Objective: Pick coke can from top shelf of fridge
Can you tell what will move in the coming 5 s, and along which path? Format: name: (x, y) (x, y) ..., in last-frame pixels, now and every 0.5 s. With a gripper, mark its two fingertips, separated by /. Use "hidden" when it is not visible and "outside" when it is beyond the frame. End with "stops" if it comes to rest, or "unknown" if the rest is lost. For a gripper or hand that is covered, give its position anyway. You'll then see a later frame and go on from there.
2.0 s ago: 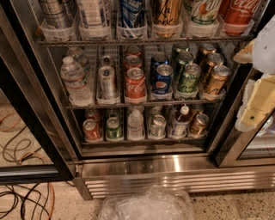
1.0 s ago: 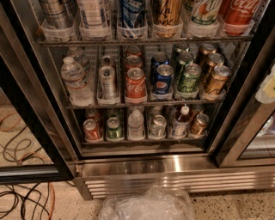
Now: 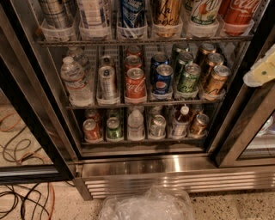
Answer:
robot gripper: (248, 81)/(264, 60) (234, 73)/(245, 59) (224, 68)/(218, 69) (221, 68)/(216, 66) (209, 68)/(214, 58) (201, 63)/(206, 55) (193, 58)/(198, 52) (200, 49)/(206, 43) (207, 43)/(218, 37) (212, 37)/(228, 32) (220, 31)/(237, 27)

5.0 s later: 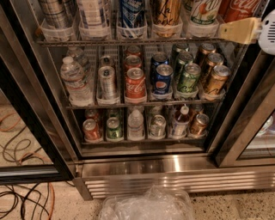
red Coca-Cola can: (241, 12) (241, 12) (241, 12) (241, 12) (241, 12) (241, 12) (240, 12) (239, 12) (238, 12) (239, 10) (241, 4)
robot gripper: (220, 31)/(237, 27) (224, 23)/(245, 20) (226, 14)/(250, 14) (226, 12)/(251, 12) (224, 12)/(250, 11) (222, 8)/(250, 8) (220, 8)/(248, 8) (220, 13)/(247, 11) (220, 14)/(246, 12) (221, 12)/(247, 10) (223, 6)/(249, 5)

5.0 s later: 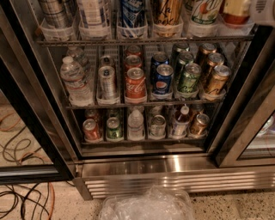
red Coca-Cola can: (241, 4) (241, 4) (241, 3) (244, 2) (249, 0) (252, 3) (250, 19) (247, 29) (245, 29) (236, 34) (227, 64)
red Coca-Cola can: (230, 3) (230, 3) (230, 3) (231, 4) (232, 5) (238, 10) (240, 12) (240, 12) (240, 12) (240, 12) hidden
robot gripper: (223, 6)/(249, 5) (224, 6)/(250, 4) (225, 5)/(250, 3) (228, 4)/(253, 3) (235, 0)/(258, 0) (238, 2)/(258, 1) (237, 18)/(254, 15) (236, 30)/(250, 25) (235, 30)/(249, 25) (222, 41)/(237, 33) (214, 78)/(228, 60)

